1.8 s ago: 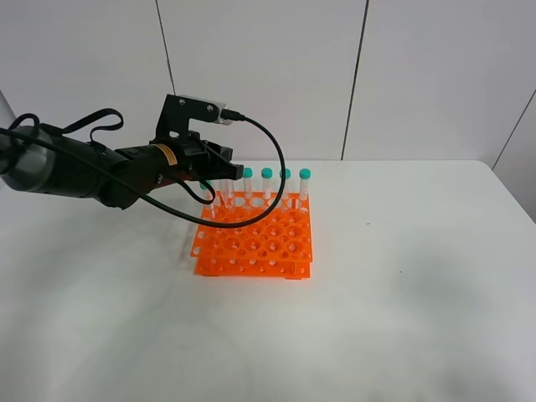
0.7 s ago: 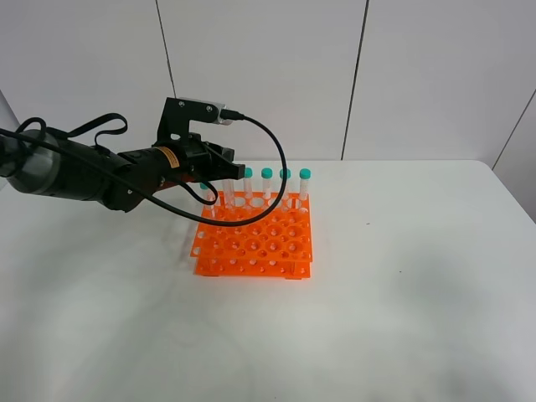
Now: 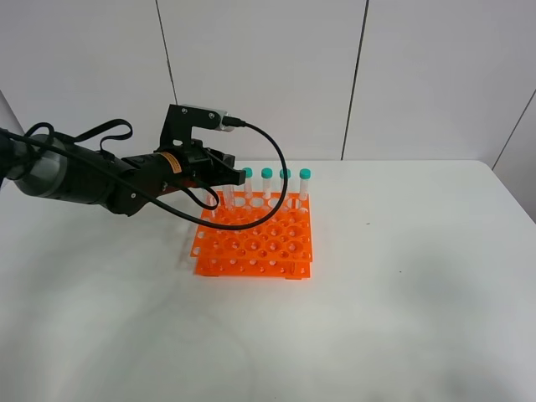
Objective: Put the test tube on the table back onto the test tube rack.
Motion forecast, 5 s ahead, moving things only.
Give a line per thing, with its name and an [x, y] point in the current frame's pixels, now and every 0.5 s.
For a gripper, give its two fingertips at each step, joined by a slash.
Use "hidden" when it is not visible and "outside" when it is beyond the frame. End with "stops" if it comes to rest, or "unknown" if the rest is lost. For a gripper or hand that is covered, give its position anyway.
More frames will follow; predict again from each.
clear test tube with teal cap: [228, 188] [228, 188] [228, 190] [228, 193] [228, 193] [227, 194] [227, 195] [228, 202] stops
black robot gripper: [222, 166]/[232, 168] [222, 166]/[232, 168] [222, 169]/[232, 171] [222, 172]/[232, 173] [222, 172]/[232, 173] [221, 173]/[231, 175] [221, 174]/[231, 176] [221, 183]/[231, 185] [221, 187]/[231, 188] stops

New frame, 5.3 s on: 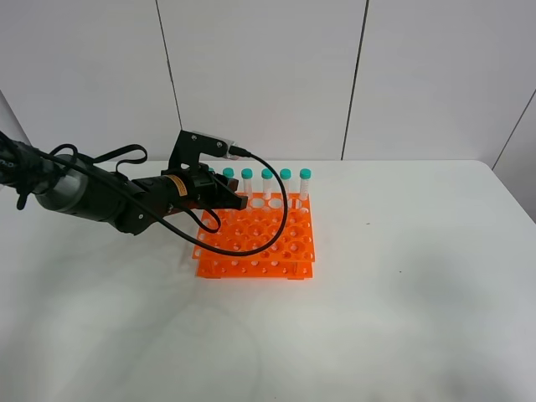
black robot gripper: [220, 187]/[234, 189] [218, 185]/[236, 189] [214, 166]/[233, 169] [185, 157]/[206, 160] [144, 159]/[166, 162] [106, 184]/[127, 189] [75, 249]/[90, 258] [51, 294]/[63, 305] [22, 328]/[33, 338] [3, 357]/[11, 367] outside

